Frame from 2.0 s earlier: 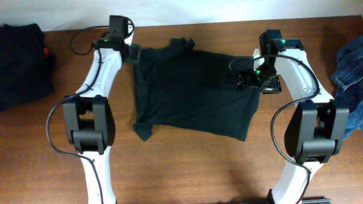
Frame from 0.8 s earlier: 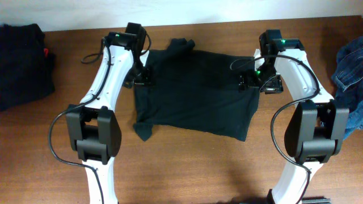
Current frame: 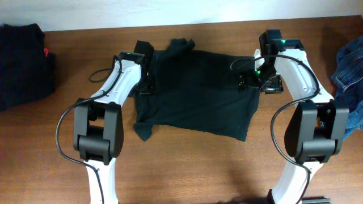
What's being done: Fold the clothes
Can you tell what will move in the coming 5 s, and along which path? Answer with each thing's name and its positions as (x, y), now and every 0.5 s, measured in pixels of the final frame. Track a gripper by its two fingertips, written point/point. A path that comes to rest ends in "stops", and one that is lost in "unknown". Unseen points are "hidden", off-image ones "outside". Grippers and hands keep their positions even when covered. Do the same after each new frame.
dark green T-shirt: (193, 90) (193, 90) (190, 91) (181, 92) stops
robot's left gripper: (133, 94)/(153, 92) (129, 96)/(148, 95) (114, 97)/(133, 94) (98, 100)/(115, 95) (88, 96)/(102, 89) (114, 90)/(114, 90) (120, 91)/(120, 91) (96, 93)/(122, 87) stops
robot's right gripper: (240, 90)/(265, 92) (240, 90)/(265, 92) (240, 90)/(265, 92) (240, 90)/(265, 92) (240, 90)/(265, 92) (240, 90)/(265, 92) (238, 85)/(257, 88) (224, 109)/(224, 109) (216, 89)/(216, 89) (232, 61)/(232, 61) (234, 71)/(234, 71)

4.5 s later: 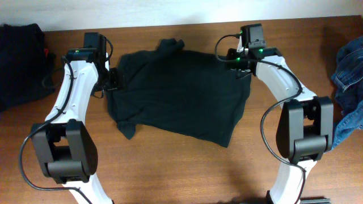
robot's right gripper: (232, 61)/(232, 61) (234, 71)/(234, 71) (235, 71)/(235, 71) (238, 62)/(238, 62) (248, 41)/(248, 41) (245, 61)/(245, 61) (232, 73)/(232, 73) (231, 101)/(231, 101) (223, 121)/(223, 121) (226, 128)/(227, 128) (232, 128)/(238, 130)

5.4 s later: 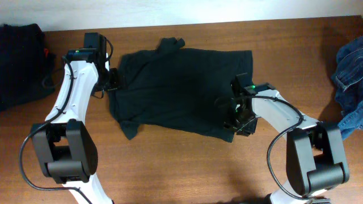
robot's right gripper: (226, 129)/(237, 133) (229, 132)/(230, 133) (233, 126)/(235, 127) (229, 120)/(230, 120) (213, 117)/(219, 115) (203, 115)/(214, 110) (198, 107)/(212, 99) (219, 107)/(223, 107) (207, 109)/(213, 111) (206, 109)/(212, 111) (204, 112)/(210, 115)

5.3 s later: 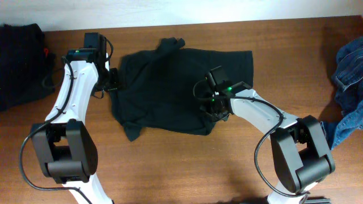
dark green T-shirt: (178, 88) (178, 88) (178, 88) (178, 88) (178, 88) (179, 89) (180, 89) (182, 91) (186, 92) (192, 95) (194, 95)
robot's right gripper: (202, 109)/(209, 113) (202, 108)/(208, 111) (202, 108)/(208, 111) (203, 109)/(207, 112) (205, 110)/(205, 110) (214, 118)/(214, 118) (221, 120)/(221, 120) (237, 129)/(237, 129) (252, 133)/(252, 133) (265, 137)/(265, 137) (271, 133)/(271, 133)

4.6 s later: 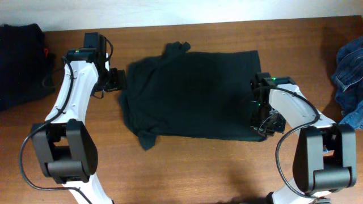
robot's left gripper: (95, 93)/(122, 87) (95, 93)/(122, 87) (95, 93)/(122, 87) (95, 93)/(122, 87) (95, 93)/(122, 87) (95, 93)/(122, 87) (95, 93)/(122, 87) (97, 87)/(123, 81) (109, 111)/(132, 104) (132, 137)/(144, 133) (138, 136)/(144, 133)
robot's right gripper: (267, 136)/(267, 136) (272, 132)/(272, 132) (279, 127)/(279, 127) (274, 133)/(288, 136) (264, 114)/(270, 115) (262, 118)/(262, 118) (261, 129)/(261, 129) (260, 129)/(260, 129) (258, 128)/(261, 129) stops

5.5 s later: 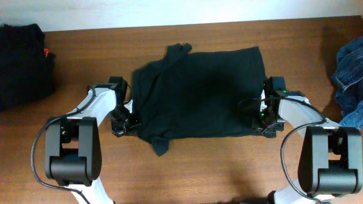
robot's left gripper: (138, 135)/(138, 135) (123, 125)/(125, 124) (126, 131)/(126, 131) (151, 139)/(158, 142) (133, 119)/(150, 122) (118, 149)/(146, 151) (135, 145)/(149, 147) (144, 141)/(158, 145) (152, 144)/(153, 144) (148, 126)/(148, 126) (144, 117)/(148, 119)

